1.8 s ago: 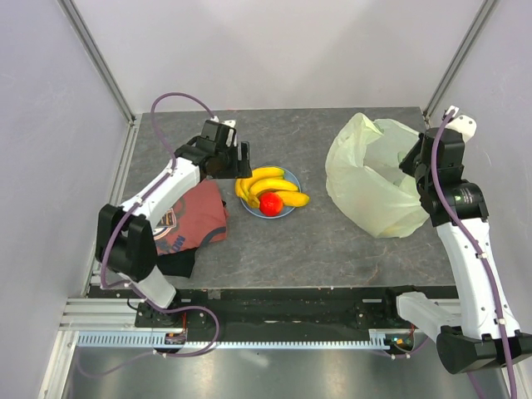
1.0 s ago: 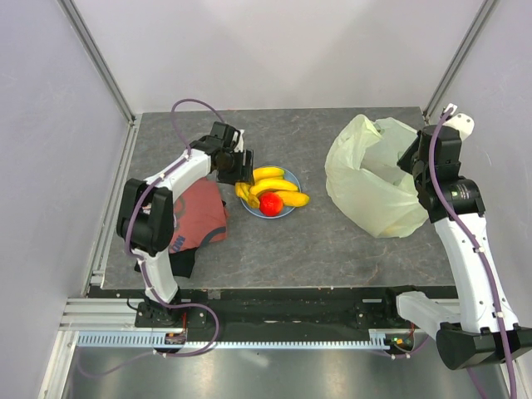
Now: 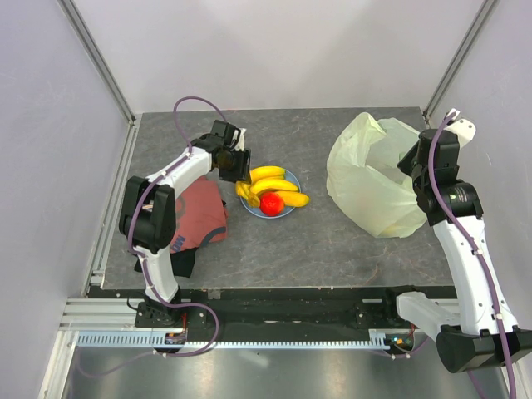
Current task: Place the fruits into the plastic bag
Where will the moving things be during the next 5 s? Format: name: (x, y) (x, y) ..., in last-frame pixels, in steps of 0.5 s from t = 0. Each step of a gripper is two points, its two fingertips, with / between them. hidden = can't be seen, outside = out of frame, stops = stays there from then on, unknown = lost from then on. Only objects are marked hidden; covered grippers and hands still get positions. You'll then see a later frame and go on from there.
yellow banana bunch: (257, 181) (254, 170) (264, 140) (326, 88) (376, 118) (361, 141) (356, 153) (372, 171) (357, 200) (351, 212) (356, 199)
robot's left gripper: (238, 181)/(250, 182) (234, 172)/(246, 173) (236, 140)/(248, 142) (303, 79)/(313, 86) (357, 127)/(364, 128) (342, 143)/(351, 146) (329, 133)/(338, 139) (350, 166)/(359, 174) (318, 199)/(327, 207) (342, 218)/(352, 227) (328, 192)/(340, 199)
robot's right gripper: (410, 154)/(411, 155) (410, 154)/(411, 155) (410, 154)/(411, 155) (398, 147)/(398, 147) (400, 148)/(400, 148) (404, 149)/(405, 149) (404, 149)/(404, 149) (410, 148)/(410, 149) (413, 144)/(414, 145) (409, 145)/(410, 146) (413, 150)/(414, 151)

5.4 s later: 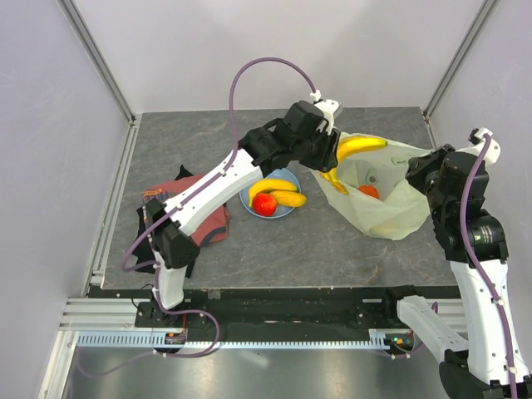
yellow banana bunch: (349, 156) (355, 171) (346, 170) (344, 176) (340, 167) (349, 153) (359, 155) (354, 172) (350, 176) stops
pale green plastic bag: (377, 185) (379, 185) (375, 183) (370, 184) (366, 185) (368, 179) (372, 176) (369, 185) (362, 188) stops
robot's left gripper: (324, 159)/(337, 164) (333, 170)/(345, 176) (325, 173)/(337, 175) (324, 183)/(336, 183) (320, 180)/(331, 177) (332, 167)/(342, 160) (347, 172)/(358, 165) (348, 177)/(365, 167) (339, 176)/(357, 169) (292, 148)/(315, 146) (295, 147)/(317, 149)
robot's right gripper: (412, 159)/(414, 160) (402, 163)/(403, 163) (374, 171)/(375, 171) (350, 190)/(351, 190) (347, 209)/(349, 209) (349, 216)/(350, 215) (344, 214)/(346, 214) (343, 212)/(345, 211) (342, 205)/(344, 204) (346, 192)/(346, 192) (347, 183)/(347, 183)

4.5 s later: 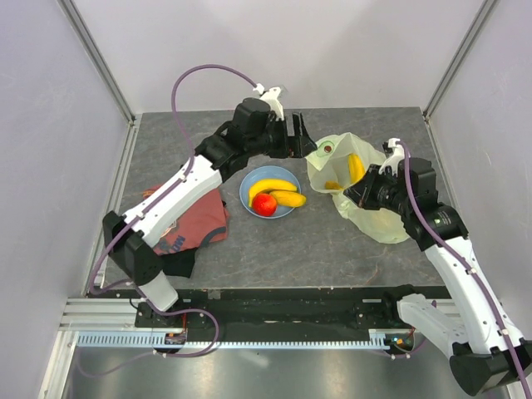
yellow banana bunch: (349, 174) (349, 174) (346, 168) (342, 162) (313, 151) (262, 151) (244, 152) stops
pale green plastic bag: (361, 187) (362, 187) (357, 172) (353, 157) (324, 136) (276, 126) (263, 125) stops
robot's left gripper: (292, 146)/(316, 147) (295, 147)/(317, 148) (318, 152)/(329, 150) (319, 131)/(319, 131) (266, 93)/(266, 93) (232, 94)/(232, 94) (231, 121)/(231, 121) (229, 125)/(229, 125) (230, 131)/(230, 131) (233, 135)/(233, 135) (234, 137)/(234, 137)
robot's right gripper: (345, 191)/(345, 191) (347, 182)/(348, 182) (348, 170)/(348, 170) (361, 127)/(362, 127) (323, 94)/(324, 94) (294, 91)/(295, 91) (308, 98)/(326, 101) (265, 173)/(288, 165) (259, 203)/(283, 195) (254, 205)/(279, 197) (256, 206)/(276, 200)

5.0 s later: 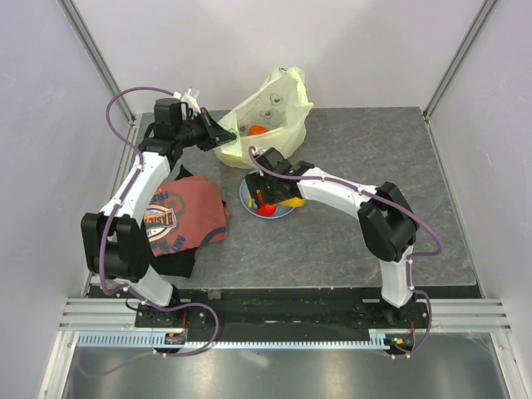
red apple: (265, 204) (275, 183) (285, 147) (266, 130) (266, 137) (268, 143) (276, 144) hidden (281, 152) stops
pale green plastic bag: (265, 123) (265, 123) (265, 123) (268, 127) (271, 129) stops
robot's right gripper: (255, 206)/(276, 199) (260, 206)/(277, 200) (280, 154)/(298, 151) (256, 120)/(274, 118) (259, 140)/(276, 138) (254, 149)/(278, 145) (251, 143)/(275, 141) (251, 134)/(277, 125) (275, 194)/(299, 182) (286, 202)/(304, 189) (285, 205)/(298, 194)

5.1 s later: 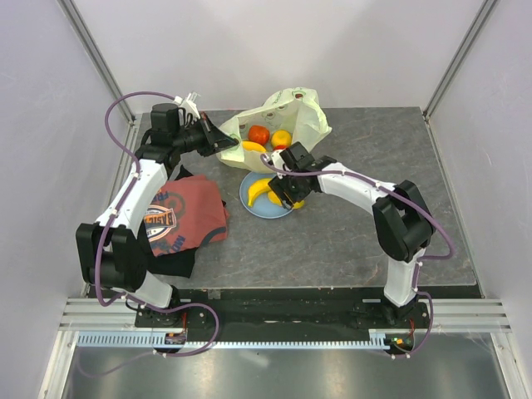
yellow-orange mango: (286, 199) (282, 202) (278, 208) (282, 149) (273, 125) (268, 135) (259, 149) (265, 150) (276, 131) (276, 128) (266, 146)
robot's left gripper: (236, 142)/(236, 142) (236, 144)/(236, 144) (236, 145)/(236, 145) (236, 147)/(236, 147) (237, 148)/(237, 148) (237, 148)/(237, 148) (237, 149)/(237, 149) (237, 150)/(237, 150) (238, 152)/(238, 152) stops
robot's right gripper: (284, 207)/(297, 195) (284, 210)/(293, 201) (281, 215)/(289, 206) (285, 155)/(295, 152) (269, 127)/(281, 129) (268, 144)/(280, 144) (261, 165)/(273, 161) (264, 157)/(277, 156) (271, 132)/(283, 136) (270, 133)/(282, 136) (264, 155)/(276, 157)

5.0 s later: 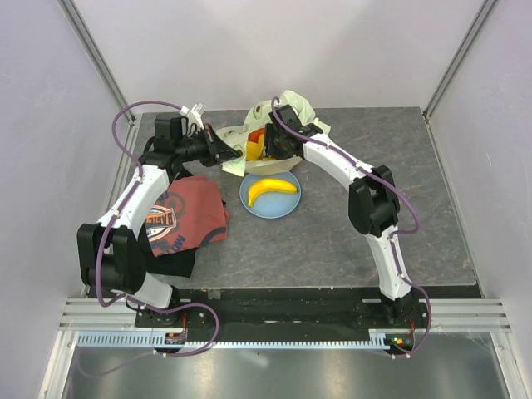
single yellow banana: (271, 188) (271, 188) (271, 188) (271, 188) (271, 188) (271, 188) (269, 188) (265, 186) (264, 181) (271, 157) (266, 121)
robot's right gripper: (264, 155)/(276, 157) (261, 153)/(280, 154) (254, 141)/(272, 138) (259, 189)/(273, 177) (276, 193)/(289, 179) (276, 192)/(286, 177) (277, 192)/(282, 183) (279, 193)/(283, 184) (275, 194)/(280, 184) (282, 165)/(291, 159) (274, 132)/(283, 125)

